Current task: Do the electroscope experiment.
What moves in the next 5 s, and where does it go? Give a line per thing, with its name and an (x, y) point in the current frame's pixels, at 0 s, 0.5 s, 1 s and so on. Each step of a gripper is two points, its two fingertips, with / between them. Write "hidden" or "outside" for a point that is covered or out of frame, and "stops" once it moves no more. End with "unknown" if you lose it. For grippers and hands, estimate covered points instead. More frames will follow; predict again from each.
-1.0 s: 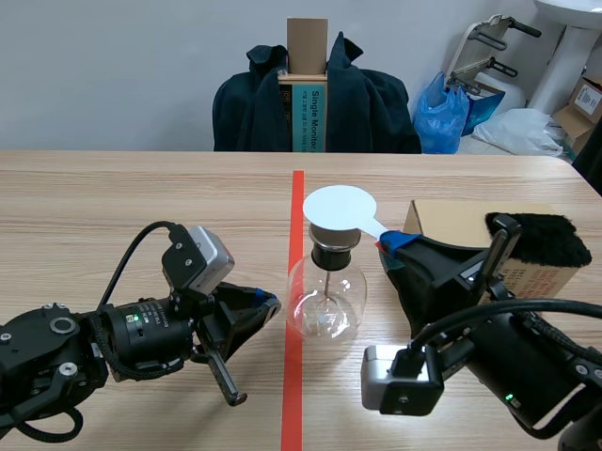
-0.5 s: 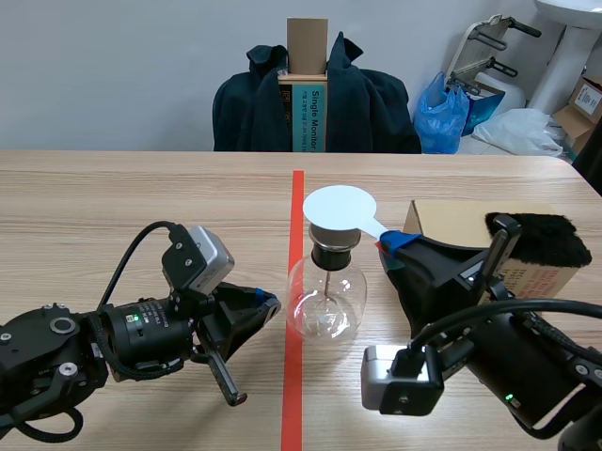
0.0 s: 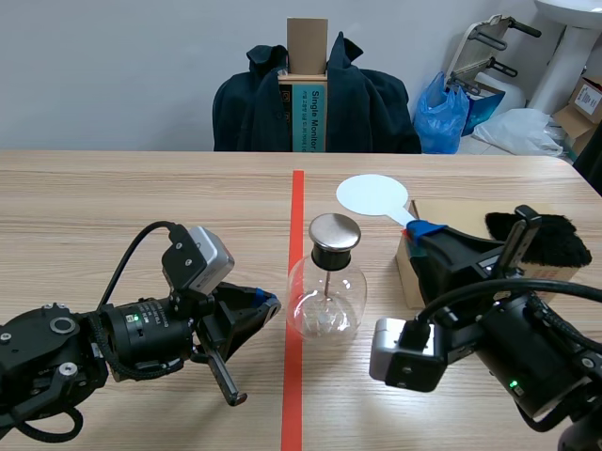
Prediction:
white round paddle with red tape on its handle: (379, 201) (380, 201) (382, 201) (364, 209) (353, 215) (392, 203) (431, 192) (413, 197) (380, 206) (347, 215) (403, 207)
robot's right gripper: (411, 235)/(412, 234) (458, 223)/(459, 221) (423, 232)/(423, 230) (391, 245)/(392, 244) (382, 250)/(382, 249) (421, 232)/(421, 231) (464, 222)/(465, 221) (410, 236)/(411, 235) (386, 247)/(387, 246) (383, 249)/(383, 248) (405, 238)/(405, 237)

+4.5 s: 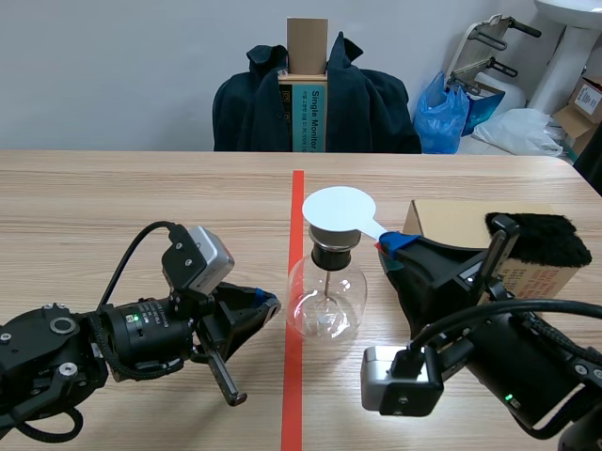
white round paddle with red tape on its handle: (347, 215) (403, 207) (458, 198) (478, 227) (470, 240) (466, 237) (467, 242) (467, 245) (467, 248) stops
robot's left gripper: (272, 300)/(272, 300) (272, 300)/(272, 300) (272, 300)/(272, 300) (272, 300)/(272, 300) (255, 297)/(255, 297) (170, 264)/(223, 370) (153, 232)/(211, 338) (154, 235)/(213, 339) stops
robot's right gripper: (383, 249)/(383, 248) (405, 238)/(405, 237) (484, 218)/(485, 216) (500, 262)/(501, 261) (483, 275)/(484, 273) (482, 272)/(493, 250) (478, 279)/(519, 227) (534, 402)/(591, 343) (562, 185)/outside (495, 148)/outside (496, 178)/outside

